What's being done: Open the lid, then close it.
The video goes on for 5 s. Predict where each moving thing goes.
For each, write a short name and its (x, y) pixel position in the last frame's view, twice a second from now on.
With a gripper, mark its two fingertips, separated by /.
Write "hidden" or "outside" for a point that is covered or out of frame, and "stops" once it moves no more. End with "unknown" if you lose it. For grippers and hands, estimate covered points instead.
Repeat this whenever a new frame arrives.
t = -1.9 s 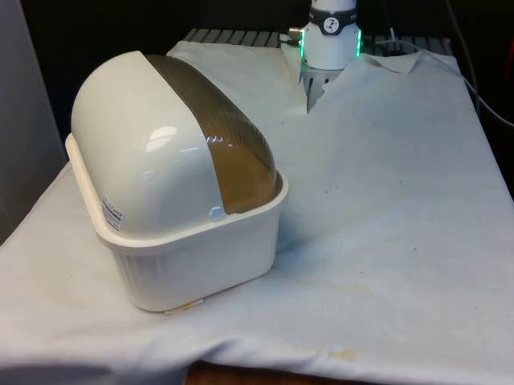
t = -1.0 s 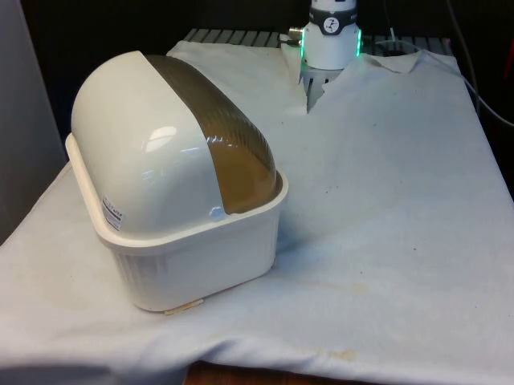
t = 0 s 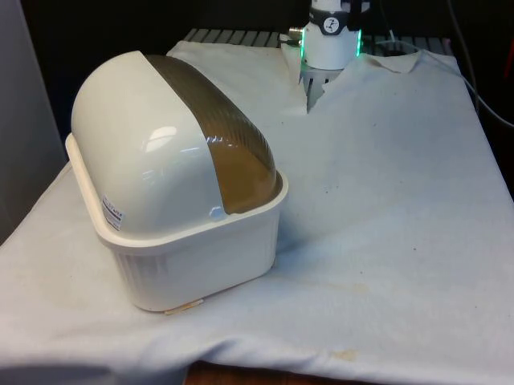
black two-finger gripper: (351, 29)/(357, 29) (341, 40)/(347, 40) (332, 47)/(338, 48) (322, 52)/(329, 53) (315, 57)/(321, 59) (309, 64)/(315, 66) (304, 74)/(309, 77) (305, 92)/(311, 96) (305, 110)/(310, 114) (303, 119)/(308, 123) (297, 127)/(302, 131)

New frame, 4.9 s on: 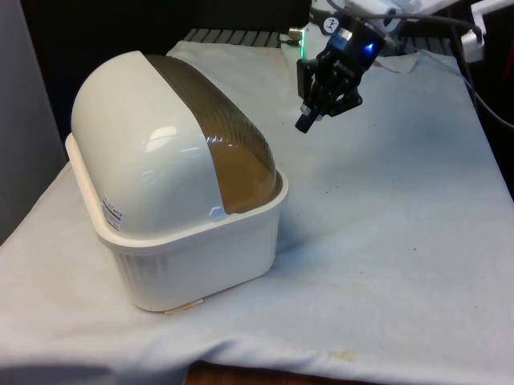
translucent brown lid: (215, 133) (215, 133) (215, 133) (215, 133) (214, 133) (212, 132) (209, 130) (204, 128) (194, 125) (184, 125) (174, 126)
black two-finger gripper: (299, 127)/(304, 131) (289, 130)/(294, 134) (278, 136)/(283, 141) (266, 138)/(271, 142) (257, 137)/(262, 141) (251, 132)/(255, 137) (247, 123)/(252, 128) (241, 115)/(245, 120) (233, 96)/(237, 101) (212, 85)/(216, 90) (190, 75)/(194, 79)

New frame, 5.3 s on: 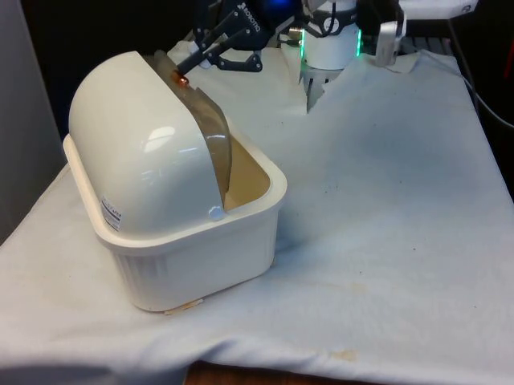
black two-finger gripper: (177, 68)/(181, 73) (165, 52)/(169, 57) (158, 33)/(162, 39) (160, 16)/(164, 22) (162, 23)/(167, 28) (160, 31)/(165, 36) (154, 37)/(159, 41) (151, 44)/(156, 48) (156, 56)/(161, 60) (155, 65)/(161, 69) (158, 74)/(164, 77)

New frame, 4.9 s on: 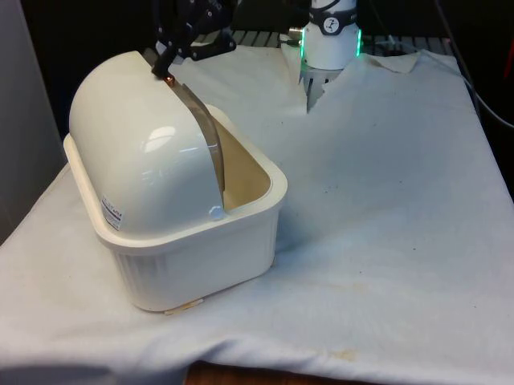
translucent brown lid: (162, 129) (170, 127) (178, 125) (187, 125) (197, 127) (209, 131) (216, 133) stops
black two-finger gripper: (155, 72)/(161, 76) (171, 79)/(177, 83) (187, 86)/(194, 88) (207, 91)/(213, 94) (230, 96)/(236, 97) (255, 95)/(261, 96) (279, 91)/(285, 91) (303, 82)/(308, 81) (326, 72)/(332, 71) (324, 71)/(330, 71) (322, 70)/(327, 70)

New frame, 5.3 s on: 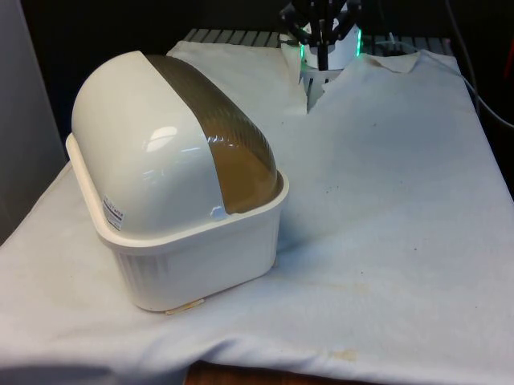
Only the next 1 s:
black two-finger gripper: (320, 70)/(326, 70) (313, 70)/(318, 70) (310, 72)/(316, 72)

